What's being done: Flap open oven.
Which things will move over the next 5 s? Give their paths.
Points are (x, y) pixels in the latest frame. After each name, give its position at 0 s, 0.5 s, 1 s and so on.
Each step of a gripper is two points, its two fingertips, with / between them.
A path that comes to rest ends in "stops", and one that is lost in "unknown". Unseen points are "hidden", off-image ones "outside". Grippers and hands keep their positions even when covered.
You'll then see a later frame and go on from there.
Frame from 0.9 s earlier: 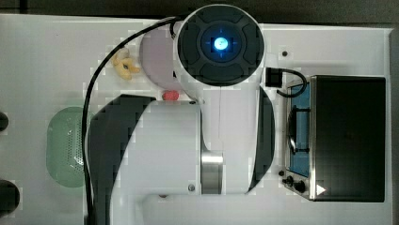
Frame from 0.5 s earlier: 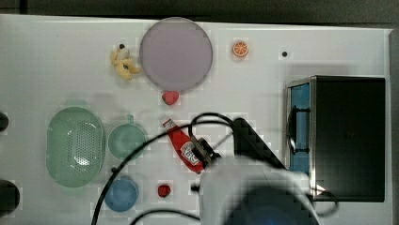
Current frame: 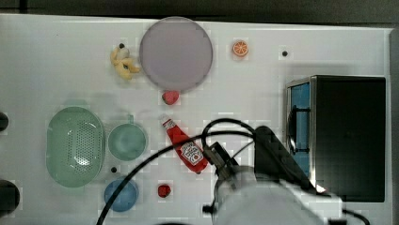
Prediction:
blue oven door with black handle: (299, 129) (299, 129) (299, 129) (299, 129) (299, 129) (299, 129) (299, 129) (299, 129) (299, 129) (282, 129) (268, 128)
gripper: (241, 185)/(220, 156) (233, 173)/(224, 161) (259, 159)/(248, 150) (293, 148)/(281, 143) (313, 143)/(301, 139) (313, 137)/(302, 136) (311, 136)/(300, 134) (310, 134)/(299, 134) (301, 132)/(291, 132) (275, 127)/(265, 127) (250, 132)/(242, 133)

